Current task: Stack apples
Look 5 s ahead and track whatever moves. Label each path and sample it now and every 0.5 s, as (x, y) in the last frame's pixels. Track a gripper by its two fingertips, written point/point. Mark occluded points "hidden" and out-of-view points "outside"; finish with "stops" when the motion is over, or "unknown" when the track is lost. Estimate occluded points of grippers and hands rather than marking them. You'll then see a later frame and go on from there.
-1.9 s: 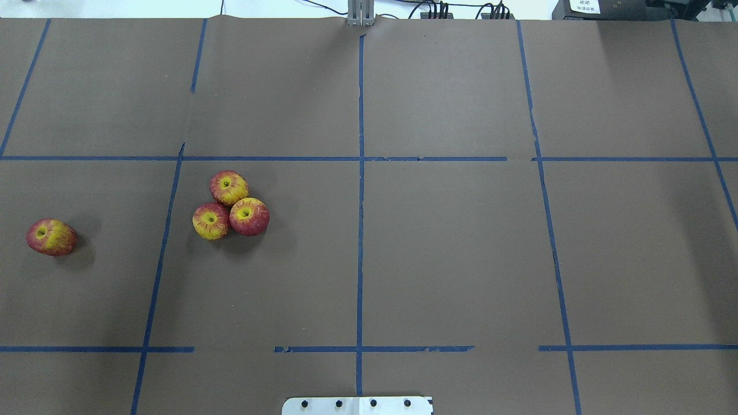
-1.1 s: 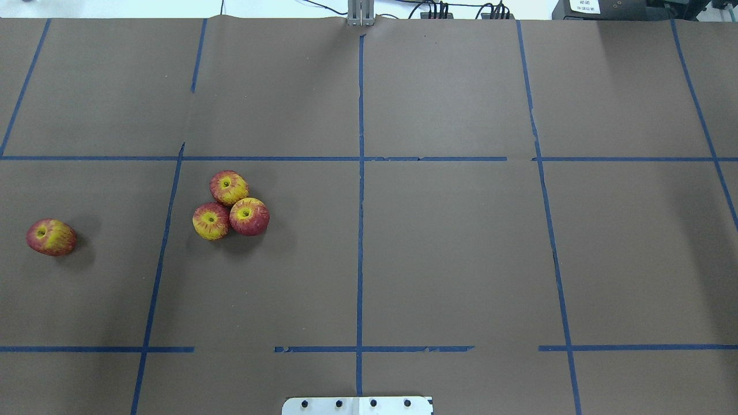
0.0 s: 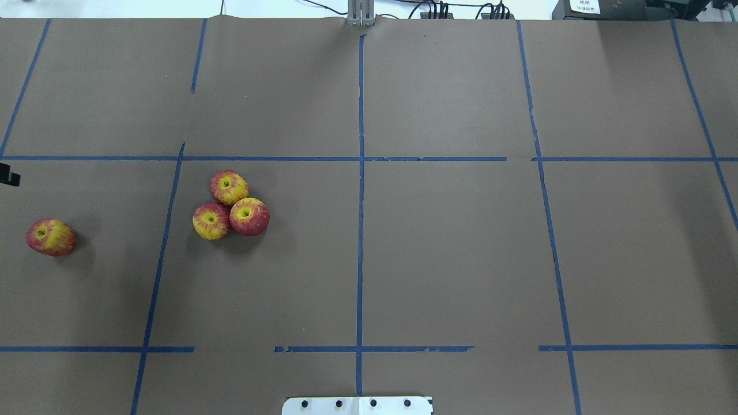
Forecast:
red and yellow apple: (52, 237) (52, 237) (52, 237) (52, 237) (52, 237) (54, 237) (55, 236) (101, 220) (148, 203) (178, 199) (202, 198)
black robot gripper: outside outside outside outside (60, 226)/(35, 239) (64, 228)/(40, 241) (67, 229)/(44, 243) (112, 211)/(87, 227) (159, 193)/(131, 211) (189, 189)/(161, 208) (215, 188)/(186, 208)

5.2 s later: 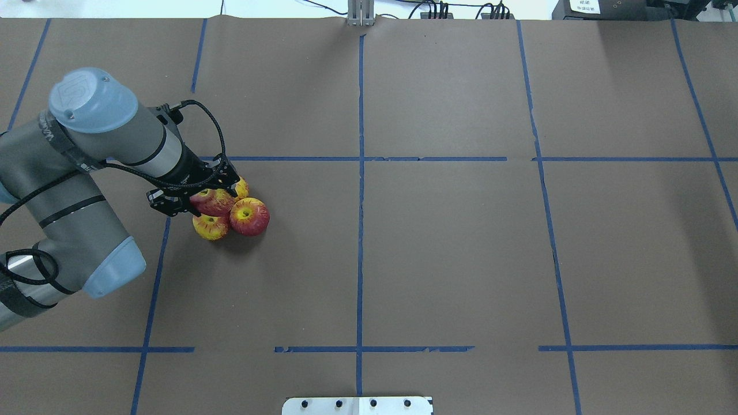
black robot gripper: (225, 188)/(196, 209) (226, 188)/(197, 209) (228, 189)/(199, 210) (229, 189)/(199, 210) (229, 189)/(199, 211) (230, 189)/(199, 211) (231, 182)/(194, 206) (233, 176)/(190, 202) (185, 139)/(137, 160) (143, 107)/(92, 124) outside

